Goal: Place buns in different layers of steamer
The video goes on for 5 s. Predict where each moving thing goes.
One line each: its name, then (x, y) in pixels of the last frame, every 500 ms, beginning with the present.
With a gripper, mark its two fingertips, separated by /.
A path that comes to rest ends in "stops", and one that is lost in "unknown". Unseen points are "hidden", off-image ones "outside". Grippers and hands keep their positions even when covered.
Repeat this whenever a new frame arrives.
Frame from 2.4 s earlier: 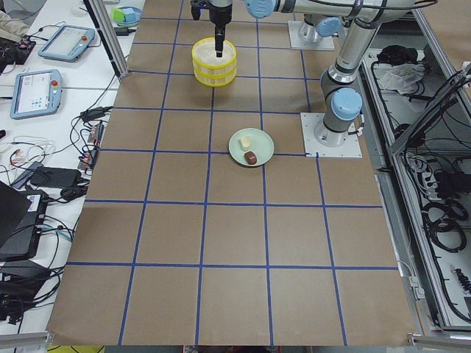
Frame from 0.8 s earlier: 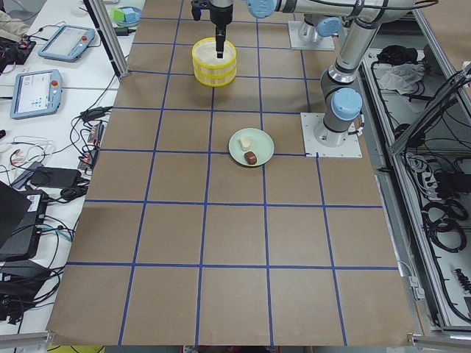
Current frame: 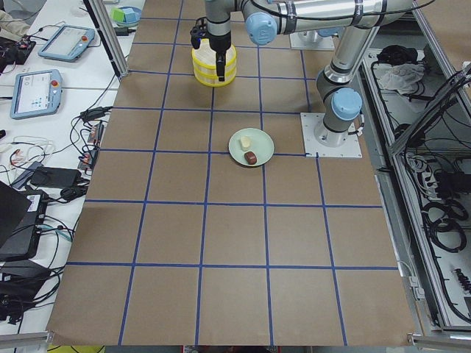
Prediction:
white bun: (245, 142) (245, 142) (245, 142) (245, 142) (245, 142) (245, 142) (245, 142) (242, 142) (239, 143) (232, 127) (221, 102)
yellow steamer layer: (214, 57) (214, 57) (214, 56) (214, 55) (214, 55) (217, 38) (221, 19) (221, 17) stops
robot's left gripper: (222, 80)/(223, 65) (229, 101)/(229, 85) (231, 118)/(235, 101) (236, 134)/(243, 117) (238, 144)/(244, 127) (240, 146)/(246, 130) (241, 148)/(247, 131) (242, 148)/(247, 133) (242, 142)/(243, 140) (232, 131)/(233, 130) (221, 101)/(221, 100)
robot's right gripper: outside (229, 6)/outside (213, 40)/(214, 30) (215, 48)/(215, 40) (215, 43)/(215, 42) (218, 25)/(218, 24) (221, 7)/(221, 6) stops

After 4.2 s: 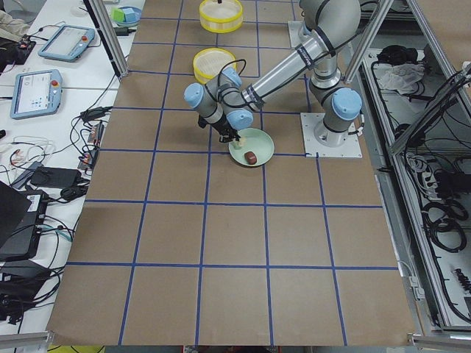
white bun: (238, 143) (228, 117) (217, 91) (211, 78) hidden hidden hidden hidden hidden hidden hidden
yellow steamer layer: (221, 14) (221, 14) (221, 14) (221, 14) (221, 14) (220, 17) (219, 20) (219, 24) (215, 36) (211, 48) (211, 52)
robot's left gripper: (239, 140)/(239, 139) (228, 121)/(228, 120) (217, 89)/(217, 88) (208, 67)/(208, 66) (205, 53)/(205, 52) (209, 54)/(208, 53) (209, 59)/(207, 47) (203, 69)/(202, 53) (203, 83)/(203, 68) (212, 102)/(215, 87) (227, 126)/(233, 108)
robot's right gripper: (220, 4)/(220, 3) (221, 4)/(221, 4) (221, 5)/(221, 4) (221, 5)/(221, 4) (221, 5)/(221, 4) (221, 5)/(221, 5) (222, 6)/(221, 5) (220, 12)/(220, 11) (215, 30)/(215, 29) (214, 40)/(215, 39) (215, 42)/(215, 41)

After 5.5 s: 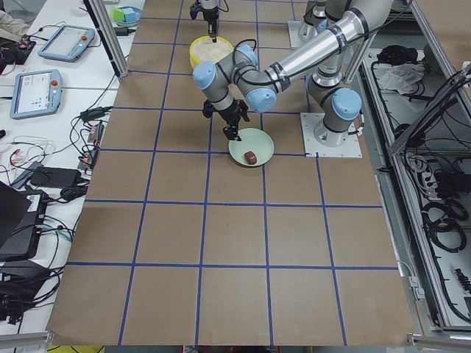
brown bun: (250, 157) (250, 157) (250, 157) (250, 157) (250, 157) (250, 157) (251, 156) (249, 152) (242, 140) (228, 108) (218, 77)
robot's left gripper: (241, 141)/(248, 123) (245, 151)/(253, 134) (245, 157)/(252, 141) (246, 159)/(253, 143) (249, 159)/(255, 143) (248, 161)/(254, 145) (248, 162)/(253, 149) (248, 154)/(250, 151) (239, 141)/(240, 138) (225, 111)/(226, 109) (215, 77)/(215, 76)
robot's right gripper: (215, 43)/(215, 42) (216, 44)/(216, 43) (216, 44)/(217, 43) (216, 44)/(217, 40) (218, 24)/(220, 15) outside outside outside outside outside outside

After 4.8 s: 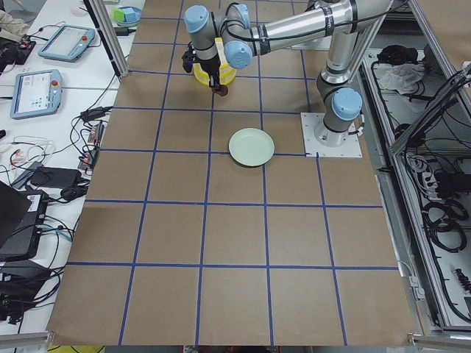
brown bun: (221, 90) (215, 64) (210, 46) (210, 43) (209, 44) (207, 47) (206, 50) stops
robot's left gripper: (219, 92)/(219, 90) (212, 63)/(212, 62) (210, 43)/(210, 42) (211, 43)/(210, 41) (213, 47)/(211, 37) (212, 48)/(209, 31) (209, 52)/(206, 35) (206, 59)/(206, 44) (214, 62)/(214, 48) (218, 62)/(218, 47) (220, 59)/(220, 44)

